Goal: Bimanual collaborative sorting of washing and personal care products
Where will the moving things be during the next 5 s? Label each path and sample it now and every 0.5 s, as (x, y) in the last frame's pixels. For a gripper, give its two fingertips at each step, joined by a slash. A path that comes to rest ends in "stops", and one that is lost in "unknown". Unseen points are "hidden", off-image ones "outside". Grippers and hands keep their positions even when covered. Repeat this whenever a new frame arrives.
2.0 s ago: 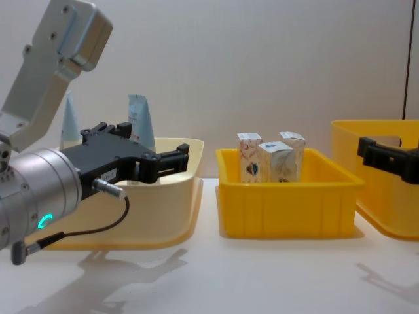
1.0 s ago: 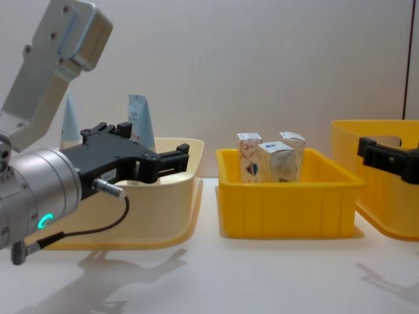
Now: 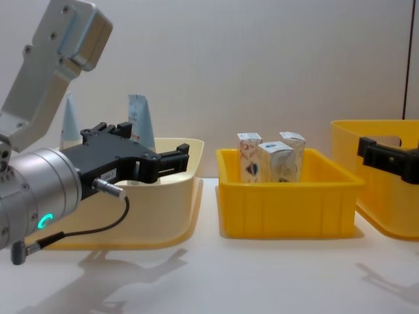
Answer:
blue and white facial cleanser tube: (142, 150) (142, 150) (142, 150) (142, 150) (144, 150) (151, 150) (150, 144) (146, 119) (152, 86) (180, 66) (212, 61)
left gripper: (125, 128)/(184, 150) (115, 129)/(173, 148) (103, 139)/(158, 152) (116, 139)/(168, 149) (126, 139)/(174, 148) (136, 140)/(168, 147) (136, 136)/(161, 140) (131, 110)/(154, 110) (137, 76)/(158, 74) (165, 57)/(184, 53) (197, 53)/(215, 46)

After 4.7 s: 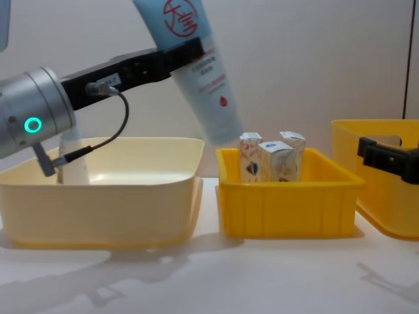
blue and white facial cleanser tube: (194, 61) (223, 61) (252, 61) (256, 61) (258, 61) (259, 61) (255, 62) (250, 66) (252, 68) (298, 71) (363, 47)
left gripper: (180, 53)/(198, 47) (209, 52)/(227, 46) (237, 52)/(255, 44) (241, 51)/(259, 44) (243, 51)/(261, 44) (244, 51)/(262, 44) (243, 51)/(261, 44) (237, 52)/(264, 42) (215, 56)/(272, 39) (207, 57)/(275, 37) (207, 57)/(276, 37)
right gripper: (363, 146)/(418, 131) (358, 139)/(414, 129) (353, 132)/(409, 126) (334, 124)/(386, 115) (309, 119)/(360, 102) (269, 122)/(321, 97) (239, 128)/(276, 109) (229, 128)/(256, 115) (234, 127)/(258, 116) (281, 124)/(305, 115) (342, 93)/(368, 88)

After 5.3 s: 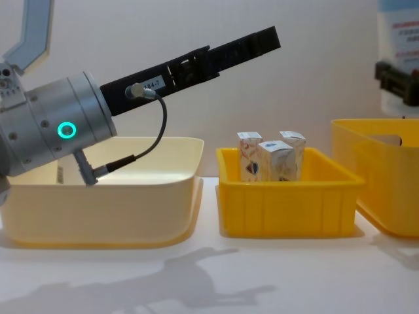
left gripper: (207, 57)/(276, 37) (207, 57)/(276, 37) (207, 57)/(276, 37) (207, 57)/(276, 37) (207, 57)/(276, 37) (207, 57)/(276, 37) (207, 57)/(276, 37) (209, 72)/(273, 59) (204, 100)/(258, 100) (187, 121)/(238, 131) (164, 127)/(218, 142)
right gripper: (380, 71)/(407, 68) (418, 65)/(418, 64) outside outside (410, 121)/(418, 118) (405, 125)/(418, 116) (410, 104)/(418, 96) (418, 61)/(418, 58) (396, 95)/(418, 87) (373, 131)/(418, 118) (364, 143)/(418, 130)

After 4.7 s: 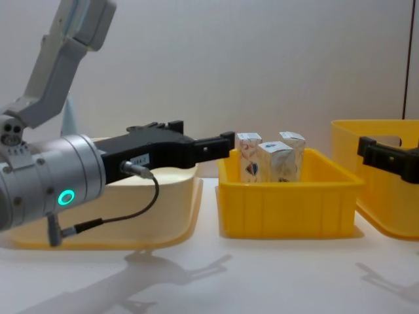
left gripper: (177, 127)/(229, 140) (156, 127)/(210, 144) (134, 127)/(192, 148) (125, 128)/(184, 150) stops
right gripper: (363, 146)/(418, 131) (364, 142)/(418, 129) (364, 137)/(418, 126) (345, 132)/(400, 122) (313, 128)/(369, 117) (281, 131)/(336, 117) (265, 144)/(322, 129) (257, 155)/(314, 140) (253, 159)/(310, 144) (257, 159)/(305, 147) (265, 157)/(298, 148)

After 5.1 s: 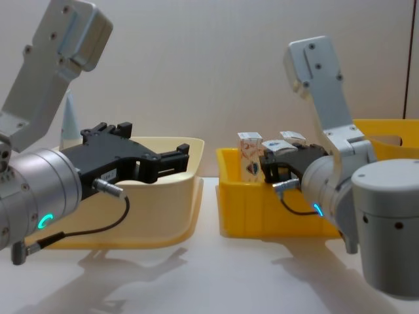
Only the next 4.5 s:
white soap box: (280, 176) (306, 130) (333, 85) (402, 55) hidden hidden hidden hidden hidden hidden
right gripper: (266, 157)/(297, 148) (294, 111)/(326, 102) (321, 65)/(356, 56) (403, 34)/(409, 28) outside outside outside outside outside outside

